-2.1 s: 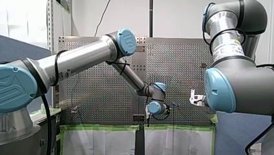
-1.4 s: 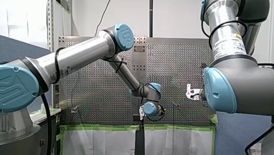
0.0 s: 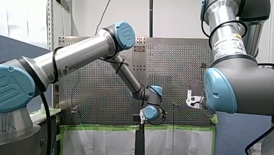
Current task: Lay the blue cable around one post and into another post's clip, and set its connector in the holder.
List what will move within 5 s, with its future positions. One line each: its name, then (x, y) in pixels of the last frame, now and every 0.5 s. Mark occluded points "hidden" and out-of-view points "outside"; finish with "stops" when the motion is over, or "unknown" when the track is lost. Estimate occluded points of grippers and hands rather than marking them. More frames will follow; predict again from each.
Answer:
robot's left gripper: (162, 114) (162, 115) (163, 112) (164, 112) (162, 111) (164, 111) (164, 111) (164, 111) (164, 111) (170, 109) (172, 110)

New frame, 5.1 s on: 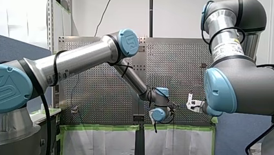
robot's left gripper: (171, 110) (171, 108) (170, 110) (167, 109) stops

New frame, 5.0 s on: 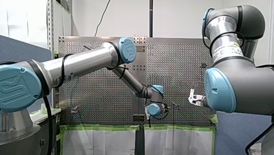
robot's left gripper: (166, 108) (165, 107) (166, 108) (163, 109) (161, 108) (158, 107) (158, 107) (160, 108) (165, 100) (159, 107) (166, 107)

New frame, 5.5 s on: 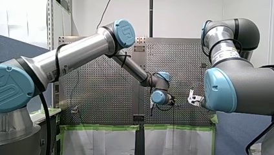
robot's left gripper: (173, 101) (170, 102) (167, 104) (166, 104) (167, 97) (164, 85) (159, 79) (152, 74) (147, 70) (140, 67) (134, 63)

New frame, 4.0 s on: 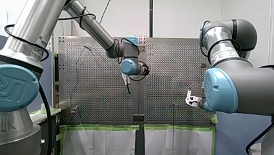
thin blue cable: (128, 89) (127, 89) (127, 88) (128, 86) (128, 84) (128, 80) (127, 79) stops
robot's left gripper: (147, 70) (140, 67) (134, 63) (126, 71) (123, 75) stops
robot's right gripper: (193, 101) (192, 101) (192, 101) (191, 100) (193, 94) (188, 82) (184, 69) (187, 63) (189, 57) (193, 61) (199, 61)

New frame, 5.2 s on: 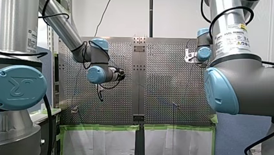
robot's right gripper: (199, 60) (202, 65) (204, 65) (204, 68) (204, 67) stops

